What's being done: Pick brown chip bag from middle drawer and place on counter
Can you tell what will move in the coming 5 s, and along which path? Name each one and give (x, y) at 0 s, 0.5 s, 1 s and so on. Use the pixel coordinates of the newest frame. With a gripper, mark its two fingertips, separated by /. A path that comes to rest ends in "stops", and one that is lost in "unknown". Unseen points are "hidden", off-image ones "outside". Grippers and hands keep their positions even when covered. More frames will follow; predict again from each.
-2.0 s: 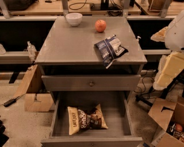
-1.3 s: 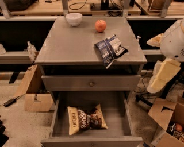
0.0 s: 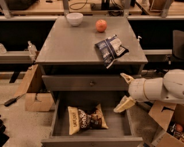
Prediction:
brown chip bag: (86, 119) (86, 119) (86, 119) (86, 119) (86, 119) (86, 120) (86, 120) (82, 121) stops
white gripper with yellow fingers: (121, 74)/(115, 111) (122, 72)/(114, 108) (118, 83)/(109, 117) (109, 96)/(100, 127) (102, 101)/(95, 130) (97, 105)/(91, 132) (93, 108)/(89, 130) (87, 112)/(86, 127) (86, 113)/(85, 125) (86, 114)/(85, 124) (87, 113)/(86, 123)

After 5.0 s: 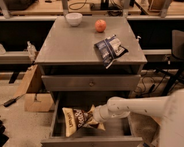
brown chip bag: (82, 120) (79, 115) (74, 96) (68, 71) (65, 48) (67, 45) (74, 35) (82, 24) (83, 19) (78, 18) (76, 19)
white gripper with yellow fingers: (87, 113)/(86, 123) (87, 106)/(86, 119) (84, 86)/(82, 100) (80, 62)/(77, 77) (76, 38)/(71, 54) (77, 36)/(73, 51) (83, 28)/(79, 40) (88, 20)/(85, 30) (88, 15)/(85, 23) (83, 14)/(81, 22) (80, 15)/(78, 23)

